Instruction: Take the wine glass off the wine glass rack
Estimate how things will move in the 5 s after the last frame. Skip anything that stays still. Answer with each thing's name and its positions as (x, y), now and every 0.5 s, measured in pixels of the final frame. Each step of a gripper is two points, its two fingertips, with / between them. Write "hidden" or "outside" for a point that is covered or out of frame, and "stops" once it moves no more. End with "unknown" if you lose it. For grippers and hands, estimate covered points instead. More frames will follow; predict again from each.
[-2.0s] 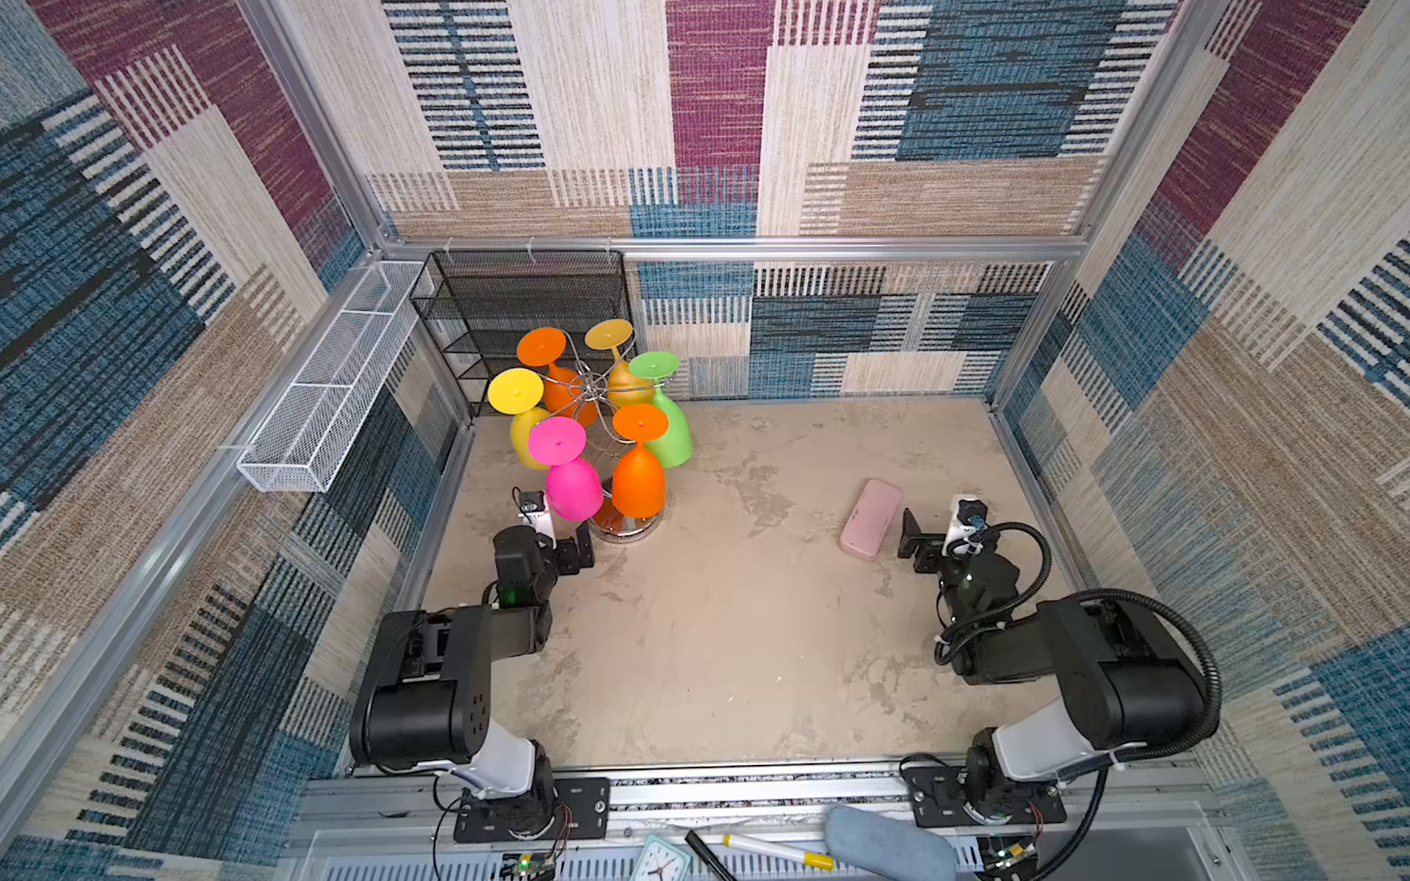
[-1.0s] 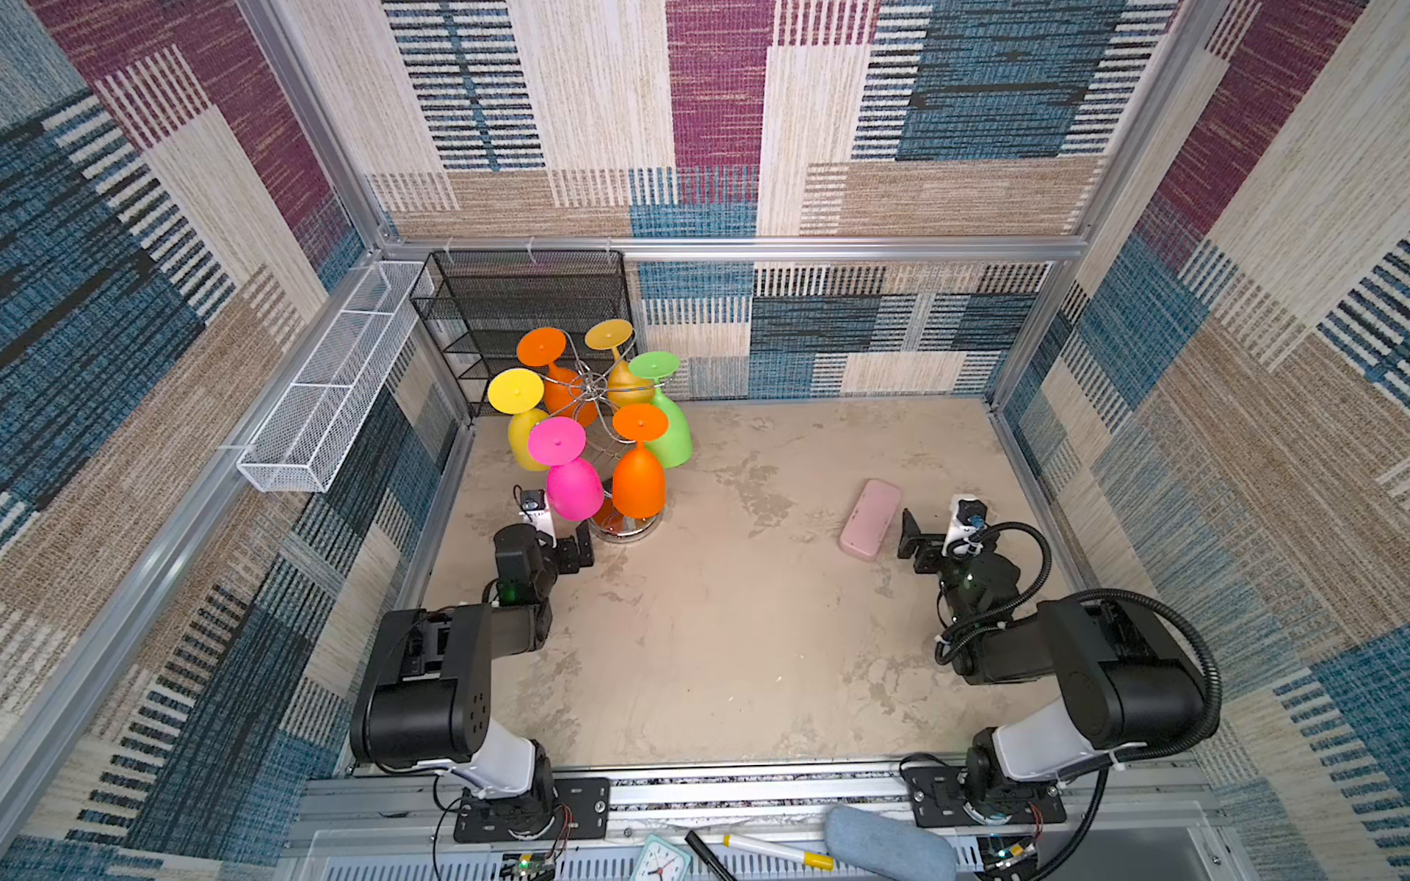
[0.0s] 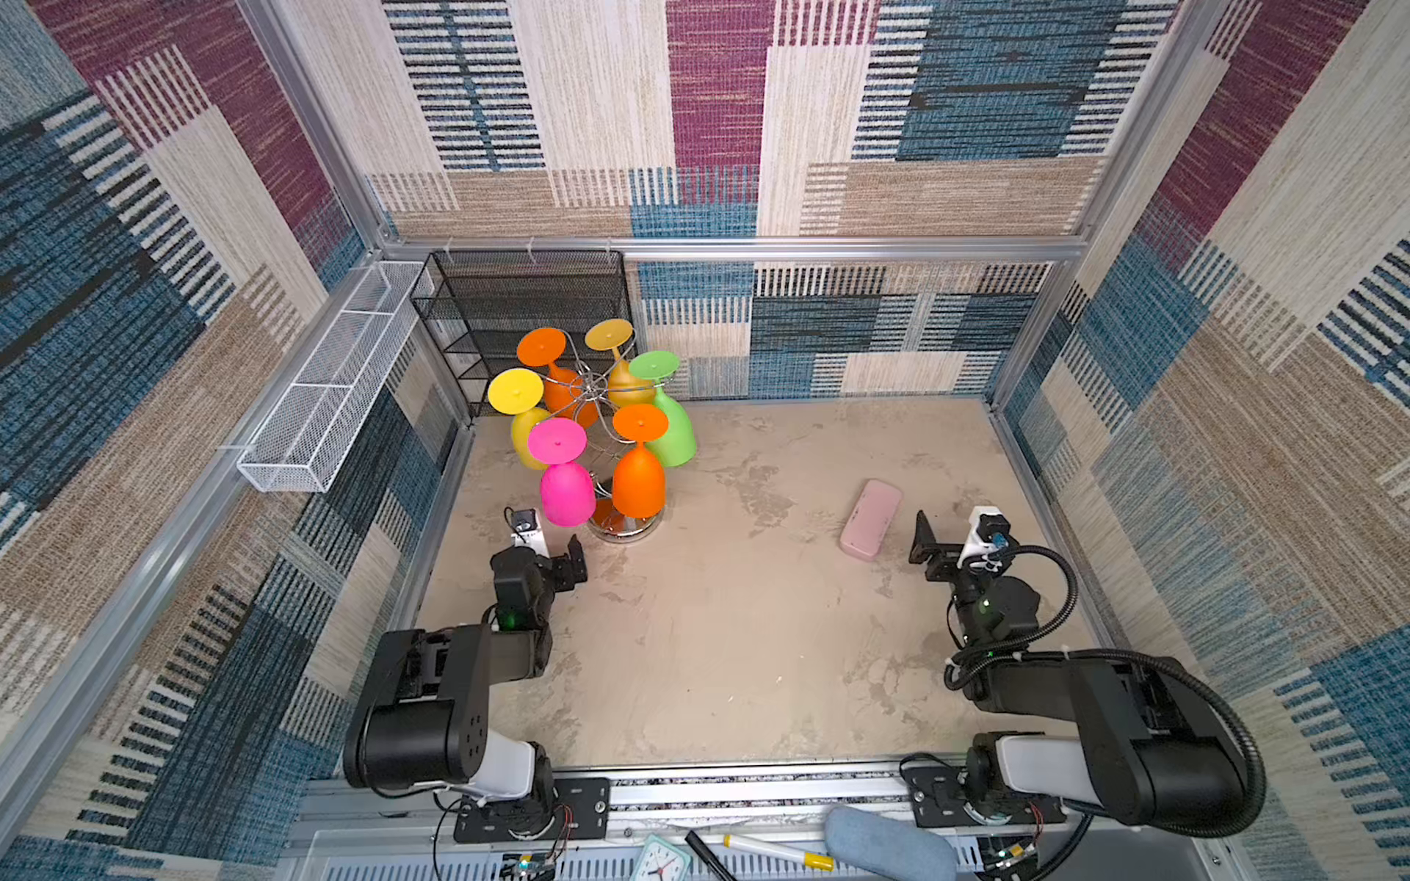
robot's left gripper: (521, 544)/(575, 537) (484, 545)/(541, 525) (442, 548)/(502, 514) (451, 535)/(507, 503) (473, 435)/(526, 418) (535, 434)/(582, 436) (546, 445)/(591, 454) stops
robot's right gripper: (921, 514)/(980, 516) (944, 511)/(1006, 522) (944, 501)/(1003, 514) (924, 430)/(980, 441) (804, 397)/(848, 400) (715, 374)/(743, 385) (672, 394)/(695, 412) (660, 393)/(676, 415) (654, 392)/(667, 415) (651, 398)/(662, 417) (666, 402)/(677, 421)

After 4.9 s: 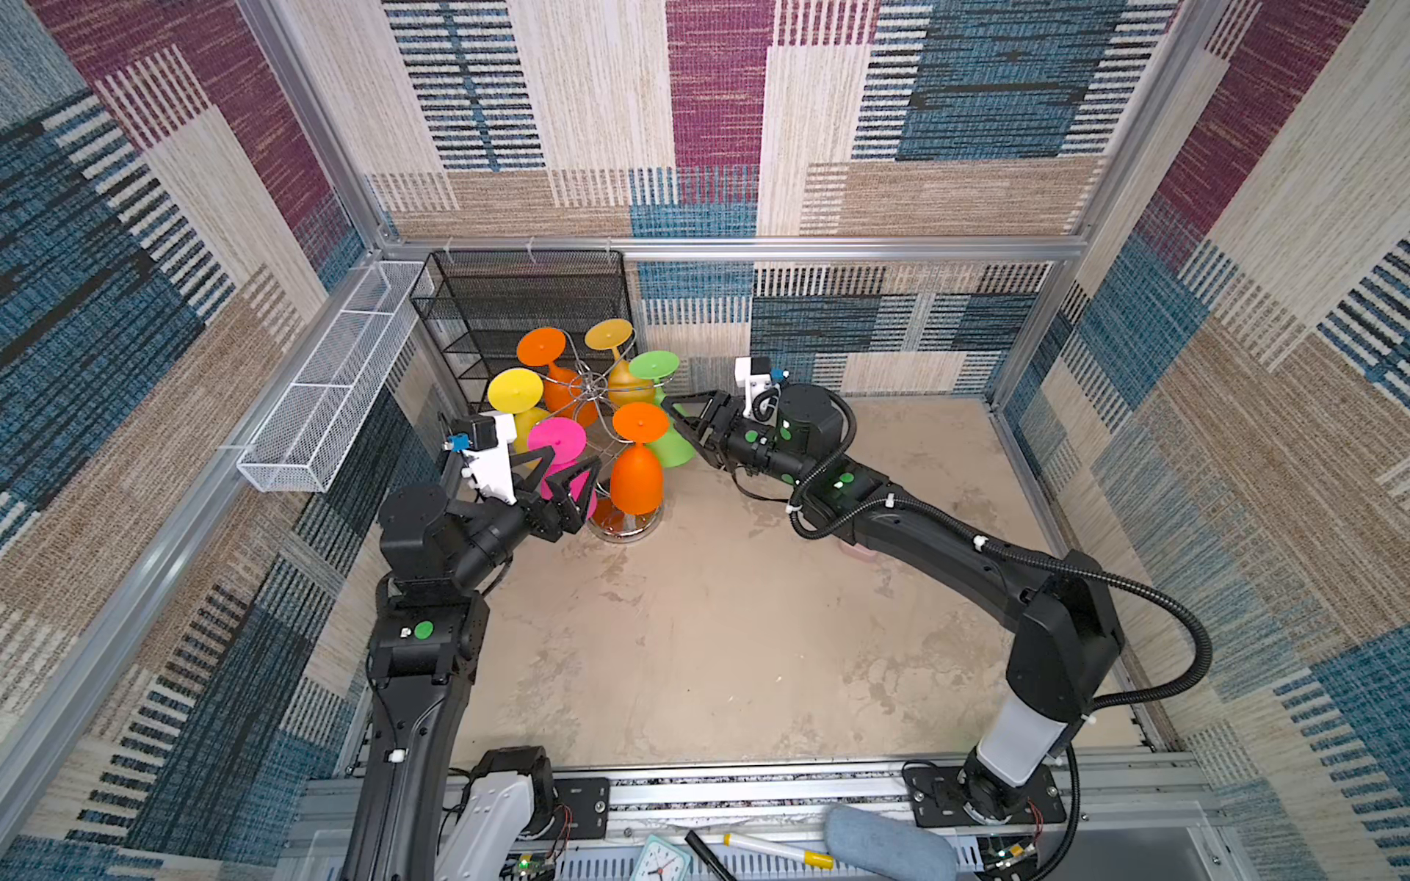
orange wine glass: (637, 463) (639, 464) (643, 463) (645, 451) (641, 450) (631, 453) (623, 444) (623, 436) (639, 436) (648, 425) (657, 409)
pink wine glass: (564, 476) (564, 476) (564, 476) (564, 473) (564, 471) (564, 471) (564, 471) (566, 468) (579, 469) (595, 474) (622, 468)
yellow wine glass: (529, 425) (529, 425) (529, 425) (529, 425) (529, 425) (529, 425) (529, 425) (530, 423) (533, 427) (537, 438) (550, 453)
green wine glass: (663, 416) (663, 416) (663, 416) (665, 410) (663, 410) (663, 413) (662, 414) (663, 412) (663, 405) (650, 394) (632, 385)
amber wine glass: (624, 379) (624, 379) (624, 379) (624, 379) (624, 379) (624, 379) (624, 379) (624, 379) (619, 377) (604, 377) (583, 382)
orange wine glass: (562, 383) (562, 383) (562, 383) (562, 383) (562, 383) (562, 383) (562, 383) (562, 383) (557, 388) (546, 399) (535, 415)
robot's right gripper: (663, 402)/(674, 422) (658, 412)/(668, 429) (652, 413)/(657, 422) (652, 418)/(653, 419) (655, 418)/(656, 419) (641, 422)/(642, 423) (629, 410)/(630, 411) (631, 400)/(632, 402) (649, 401)/(650, 402) (661, 386)/(662, 388) (669, 372)/(669, 373)

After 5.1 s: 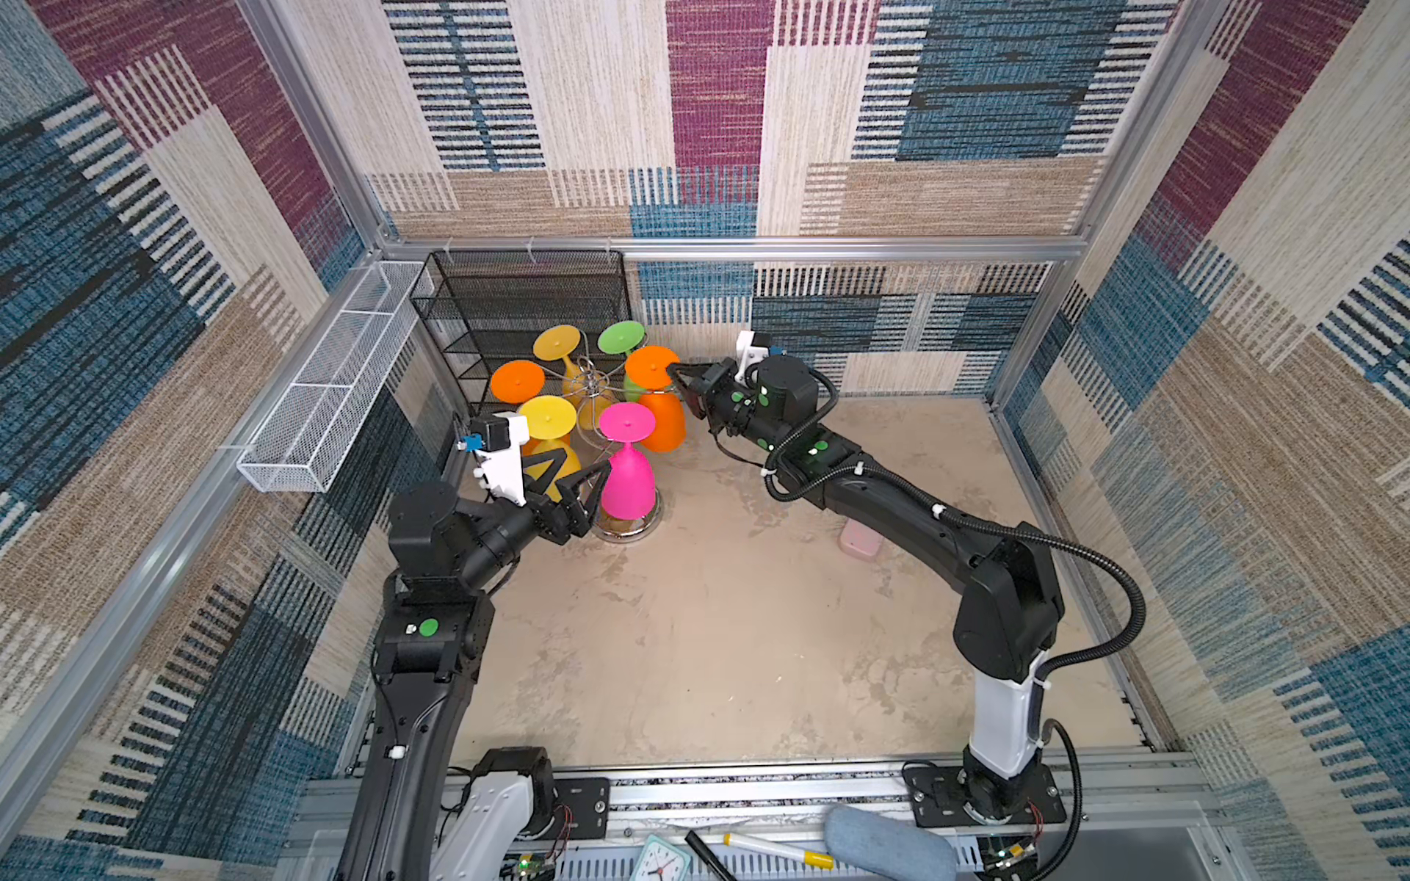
orange wine glass: (659, 405) (652, 394) (659, 385) (682, 381) (742, 393) (833, 448) (846, 484) (797, 514) (748, 541) (715, 554) (701, 560)
robot's left gripper: (565, 452)/(608, 465) (566, 452)/(608, 465) (567, 452)/(609, 466) (568, 452)/(611, 466) (569, 453)/(612, 466) (579, 454)/(624, 469) (591, 513)/(633, 521) (596, 601)/(628, 585) (617, 629)/(639, 601) (645, 631)/(656, 603) (657, 630)/(663, 607)
robot's right gripper: (670, 367)/(670, 368) (661, 352)/(662, 354) (664, 342)/(665, 344) (681, 340)/(682, 342) (727, 344)/(728, 346) (815, 445)/(817, 445) (828, 527)/(830, 525) (763, 576)/(766, 574) (717, 614)/(719, 611) (692, 629)/(693, 626) (680, 633)/(681, 631)

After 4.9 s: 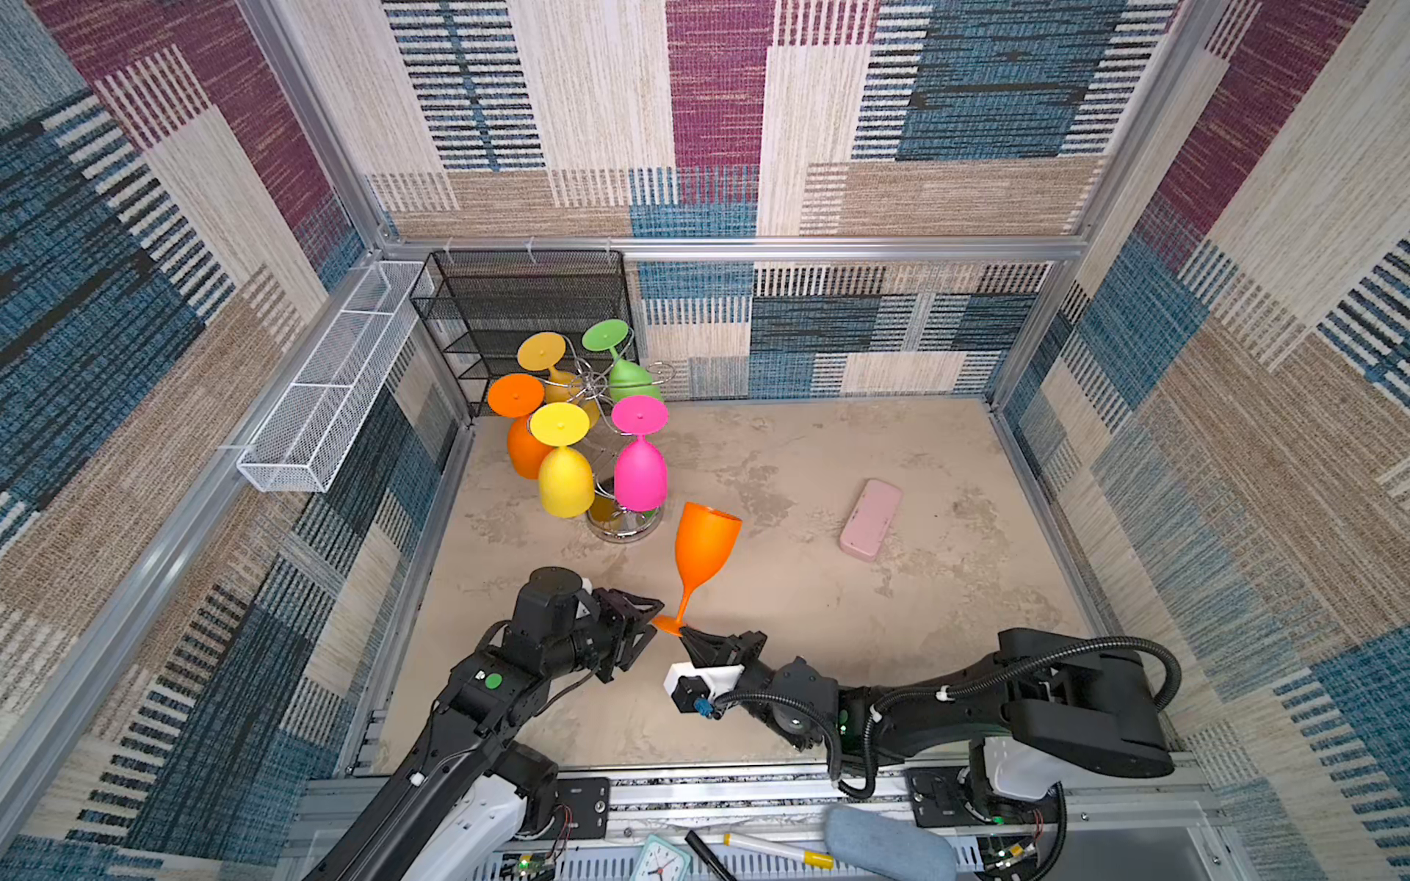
orange wine glass: (701, 559) (703, 562) (707, 574) (710, 571) (714, 562) (717, 551) (717, 546) (723, 540) (732, 517) (737, 478) (743, 438)
robot's left gripper: (654, 628)/(661, 604) (663, 620)/(663, 617) (662, 628)/(662, 626) (669, 622)/(670, 619) (674, 607)/(675, 605) (679, 591)/(680, 589) (681, 587)/(682, 585) (678, 591)/(683, 575) (669, 598)/(677, 579) (646, 599)/(666, 579) (639, 609)/(666, 592)
robot's right gripper: (682, 633)/(683, 631) (679, 634)/(680, 631) (685, 638)/(716, 589) (730, 545)/(768, 512) (706, 522)/(731, 502) (707, 529)/(726, 518) (713, 526)/(718, 523) (713, 524)/(714, 523) (728, 499)/(729, 498) (748, 404)/(749, 404) (737, 404)/(738, 403)

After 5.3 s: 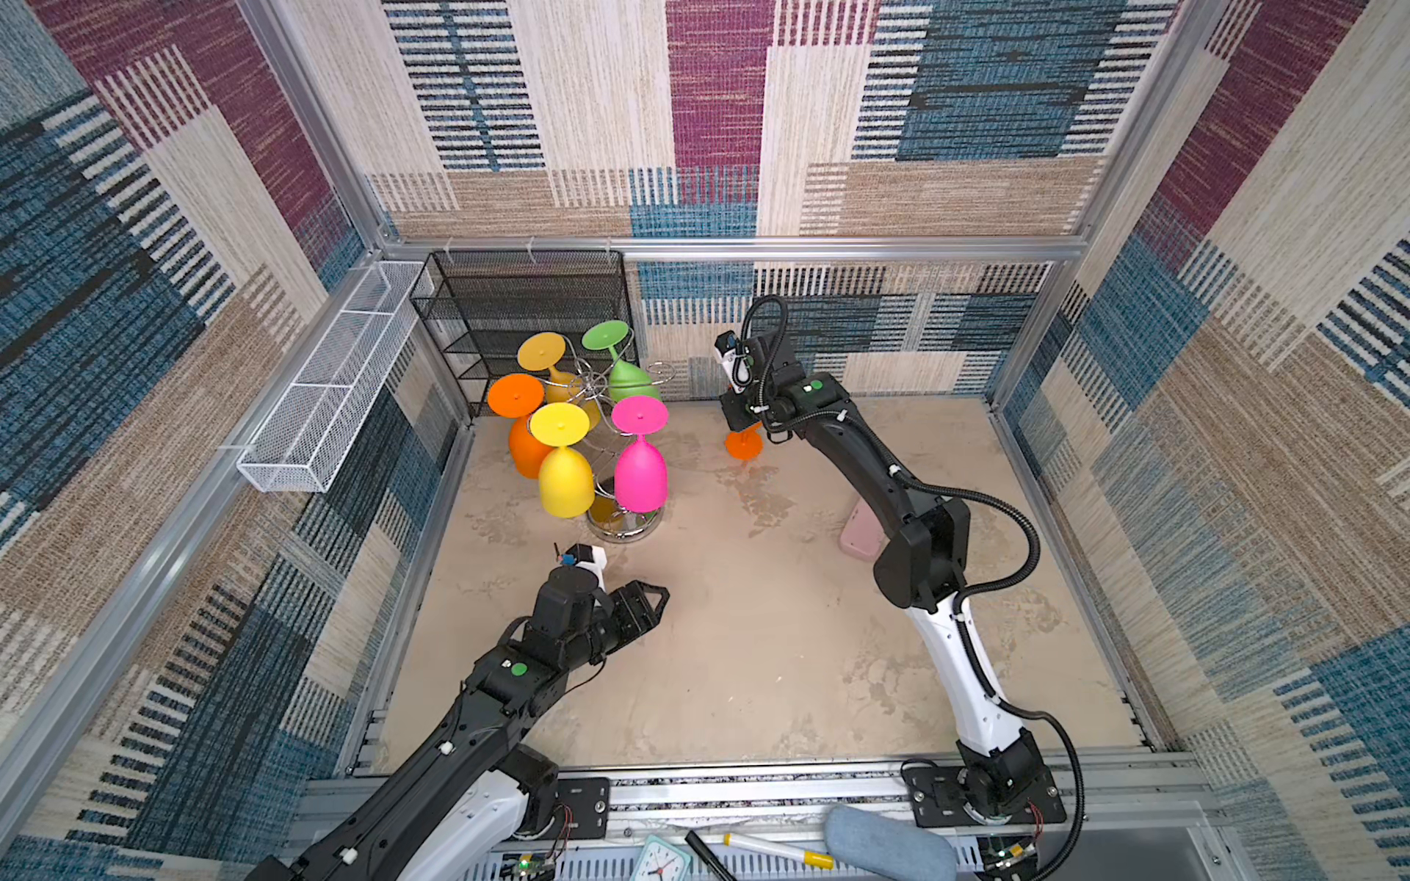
robot's left gripper: (639, 610)/(667, 593) (639, 612)/(666, 594) (639, 611)/(666, 594) (619, 616)/(647, 599) (600, 634)/(633, 621) (599, 600)/(636, 598) (594, 594)/(633, 603) (602, 598)/(639, 610) stops
robot's right gripper: (729, 400)/(730, 399) (723, 405)/(724, 405) (706, 412)/(728, 398) (714, 375)/(755, 356) (760, 391)/(804, 388) (732, 412)/(755, 423) (694, 404)/(707, 419) (671, 417)/(681, 430) (660, 410)/(667, 421) (651, 410)/(653, 415) (650, 407)/(651, 409)

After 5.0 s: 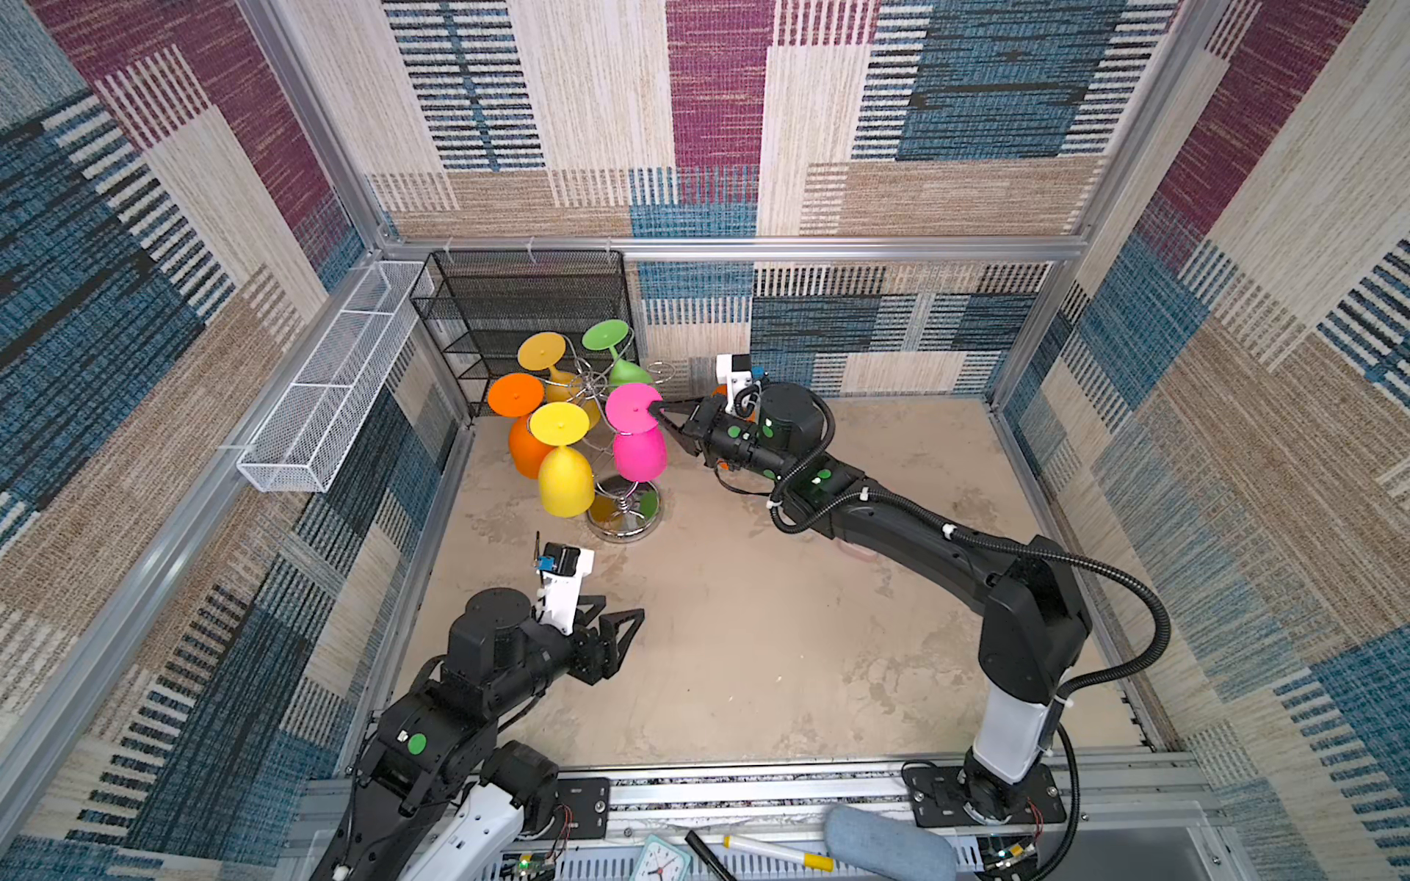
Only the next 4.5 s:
pink wine glass: (637, 436) (630, 437) (624, 444) (618, 447) (616, 453) (608, 453) (599, 444) (611, 437) (639, 441) (667, 449)
robot's right gripper: (650, 407)/(651, 409) (644, 409)/(645, 410) (632, 412)/(633, 413) (626, 420)/(627, 421) (630, 424)/(631, 425) (616, 431)/(616, 432) (601, 410)/(602, 411) (616, 401)/(617, 403) (646, 403)/(647, 404) (678, 423)/(679, 424)

